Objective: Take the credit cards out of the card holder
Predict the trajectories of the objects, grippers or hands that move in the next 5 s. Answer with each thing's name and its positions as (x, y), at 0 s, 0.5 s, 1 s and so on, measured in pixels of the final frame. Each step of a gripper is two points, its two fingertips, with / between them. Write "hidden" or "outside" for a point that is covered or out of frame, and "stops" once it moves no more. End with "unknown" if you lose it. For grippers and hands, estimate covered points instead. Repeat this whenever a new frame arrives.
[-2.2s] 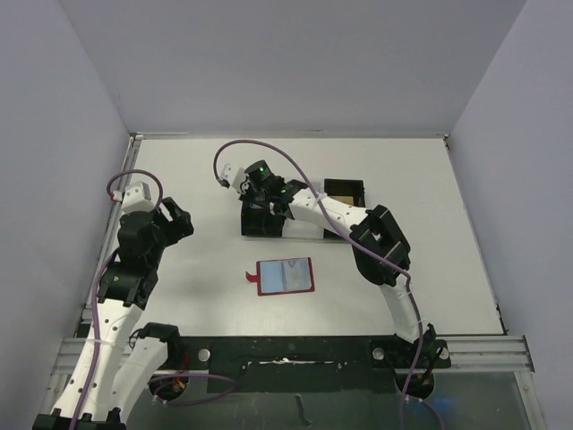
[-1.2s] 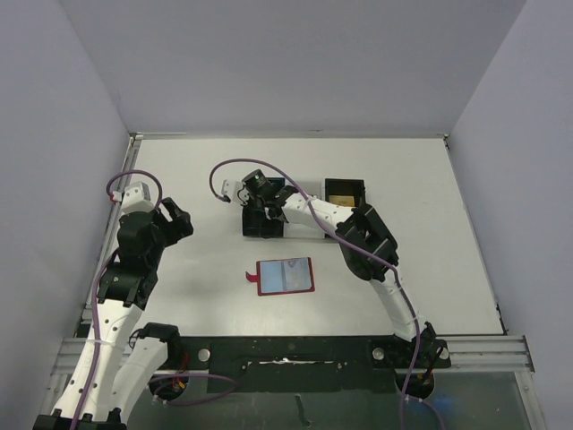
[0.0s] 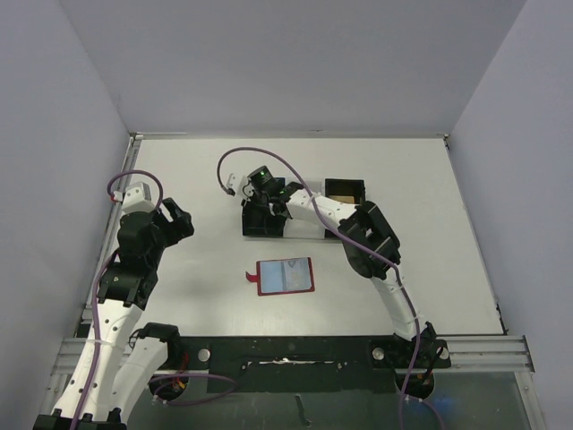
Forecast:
robot's left gripper: (165, 223)/(187, 214) (165, 223)/(188, 214) (165, 222)/(187, 214) (165, 222)/(187, 214) (164, 222)/(187, 214) (165, 222)/(188, 214) (166, 222)/(189, 214) (173, 221)/(196, 215) (207, 219)/(225, 219) (245, 252)/(262, 253) (261, 267)/(273, 266)
robot's right gripper: (263, 204)/(267, 196) (260, 205)/(261, 204) (260, 205)/(261, 205) (259, 206)/(260, 206) (261, 206)/(263, 205) (257, 208)/(262, 205) (254, 204)/(262, 199) (271, 206)/(286, 199) (307, 235)/(336, 236) (305, 250)/(328, 254) (302, 252)/(317, 255)

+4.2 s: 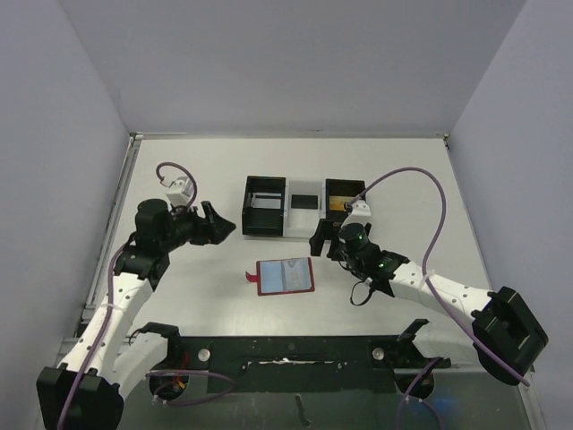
robot's left gripper: (217, 224)/(235, 225) (248, 261)/(265, 260) (263, 266)/(274, 265) (265, 268)/(275, 267) (261, 273)/(267, 272) (263, 274)/(265, 274) (262, 275)/(264, 275) (262, 276)/(264, 276) (262, 275)/(264, 275) (252, 265)/(257, 265) (263, 264)/(270, 264)
robot's right gripper: (310, 240)/(338, 243) (304, 251)/(325, 255) (301, 253)/(312, 256) (296, 264)/(305, 266) (293, 268)/(304, 270) (294, 270)/(300, 270) (291, 269)/(295, 269) (286, 265)/(290, 266) (276, 265)/(280, 266) (271, 262)/(278, 263) (285, 265)/(293, 266)

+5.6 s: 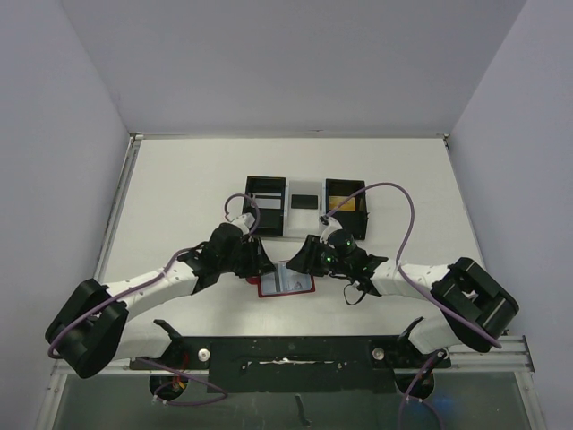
robot's left gripper: (267, 270)/(275, 269) (266, 275)/(272, 274) (263, 278)/(266, 278) (266, 277)/(267, 277) (267, 276)/(267, 276) (267, 276)/(267, 276) (267, 276)/(267, 276) (266, 276)/(266, 276) (266, 276)/(266, 276) (266, 268)/(273, 268) (272, 278)/(272, 278)
robot's right gripper: (287, 265)/(293, 266) (284, 266)/(288, 267) (279, 273)/(282, 273) stops

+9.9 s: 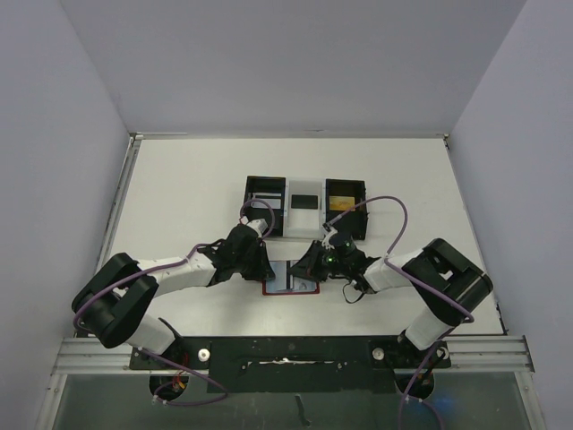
silver card with black stripe: (286, 276) (286, 276) (286, 276) (287, 276) (291, 275) (298, 272) (297, 267) (289, 258) (289, 228) (269, 205) hidden
robot's left gripper: (274, 276)/(274, 276) (274, 276)/(274, 276) (274, 276)/(274, 276) (274, 276)/(274, 276) (274, 276)/(274, 276) (270, 274)/(272, 274) (263, 265)/(271, 265) (233, 249)/(252, 247) (198, 220)/(220, 216) (183, 228)/(204, 222) (177, 226)/(199, 219)
robot's right gripper: (288, 271)/(289, 272) (283, 268)/(284, 269) (284, 268)/(286, 269) (284, 272)/(285, 273) (287, 276)/(287, 276) (298, 272)/(298, 272) (295, 267)/(295, 267) (286, 265)/(286, 265) (289, 236)/(289, 236) (271, 197)/(271, 197) (261, 196)/(261, 196)

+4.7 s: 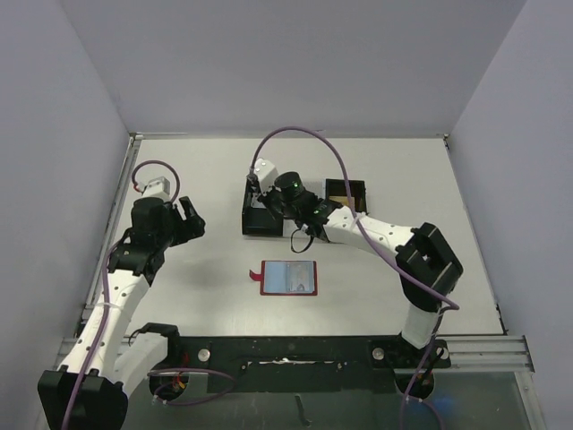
robot's left gripper: (181, 228)/(203, 221) (177, 226)/(199, 219) (176, 225)/(198, 218) (169, 224)/(191, 216) stops
robot's right gripper: (265, 198)/(265, 198) (263, 197)/(263, 197) (266, 199)/(266, 199) (267, 201)/(268, 198) (269, 203)/(271, 197) (260, 201)/(265, 196) (259, 201)/(264, 200) (258, 205)/(262, 204) stops

